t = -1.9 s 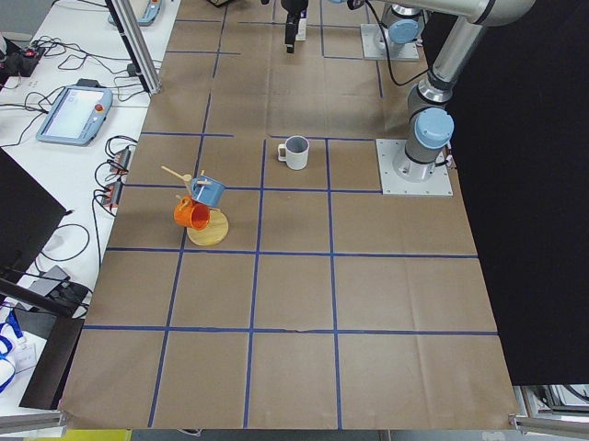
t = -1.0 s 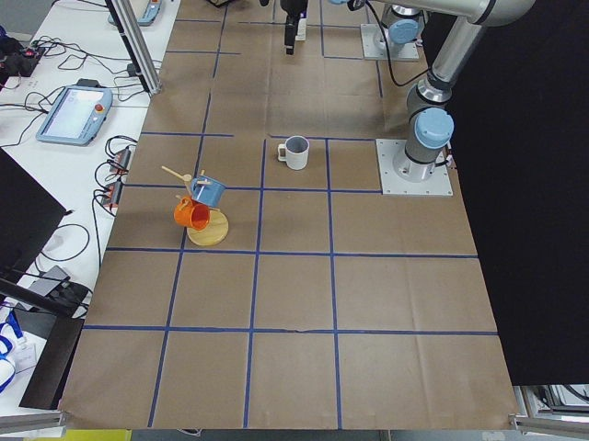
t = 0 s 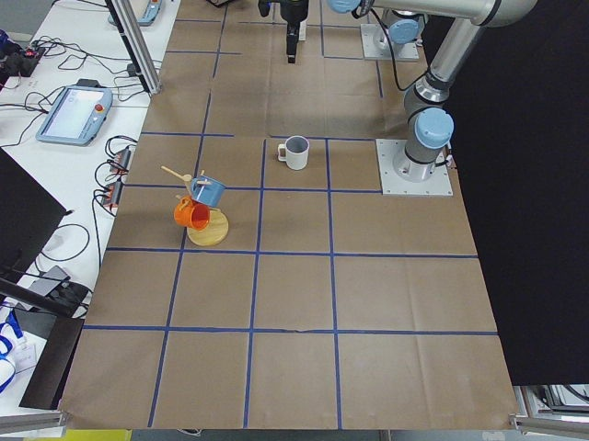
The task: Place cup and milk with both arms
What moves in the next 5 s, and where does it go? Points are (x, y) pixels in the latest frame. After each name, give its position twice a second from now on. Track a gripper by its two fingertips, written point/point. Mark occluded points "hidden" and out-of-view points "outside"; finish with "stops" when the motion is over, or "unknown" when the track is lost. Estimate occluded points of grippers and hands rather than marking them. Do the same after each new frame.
white mug: (295, 152) (295, 152) (295, 152) (295, 152) (295, 152) (295, 152) (295, 152) (295, 152) (295, 152) (291, 151) (275, 138)
robot's left gripper: (295, 65)/(296, 46) (302, 74)/(302, 54) (303, 99)/(307, 78) (312, 130)/(312, 107) (299, 152)/(300, 129) (283, 153)/(287, 131) (288, 160)/(292, 139) (293, 165)/(296, 144) (296, 166)/(298, 148) (295, 160)/(296, 157) (274, 138)/(274, 138)

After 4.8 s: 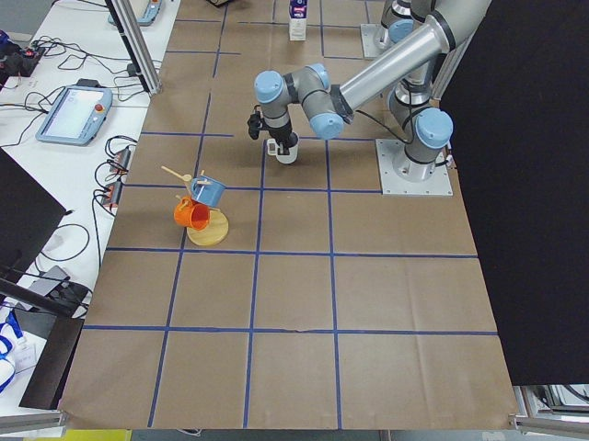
white mug: (285, 148) (257, 121) (230, 95) (223, 84) (228, 86) (233, 89) stops
robot's left gripper: (285, 151)/(285, 150) (257, 120)/(257, 120) (233, 98)/(233, 97) (226, 87)/(226, 86) (235, 92)/(235, 91) (237, 95)/(238, 90) (243, 78)/(245, 62) (270, 50)/(272, 33) (304, 41)/(306, 24) (305, 50)/(305, 31) (301, 50)/(300, 31)
robot's right gripper: outside outside outside outside outside outside outside outside outside (297, 3)/outside (297, 7)/outside

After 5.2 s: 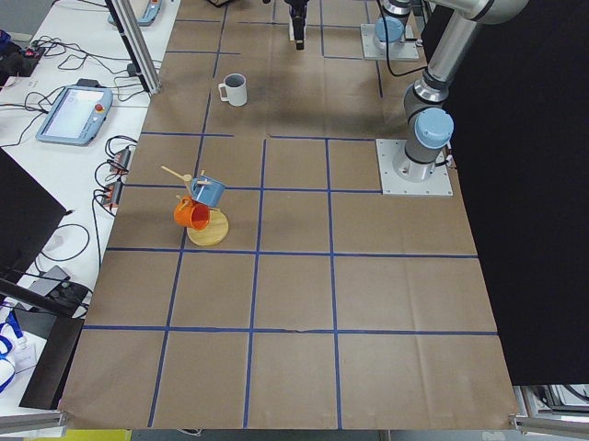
blue and white milk carton: (298, 17) (290, 12) (278, 7) (257, 1) (244, 21) (230, 42) (225, 56) (228, 62) (227, 65) stops
robot's left gripper: (300, 50)/(300, 31) (301, 49)/(300, 31) (303, 51)/(303, 32) (304, 51)/(303, 33) (304, 51)/(304, 33) (305, 51)/(304, 33) (305, 52)/(305, 33) (305, 52)/(305, 33) (306, 52)/(306, 33) (311, 56)/(310, 38) (314, 62)/(313, 43)
robot's right gripper: (295, 8)/outside (290, 3)/outside outside outside (230, 1)/outside (215, 31)/(217, 24) (218, 48)/(220, 40) (220, 53)/(223, 45) (220, 56)/(223, 41) (221, 33)/(222, 19) (236, 1)/outside

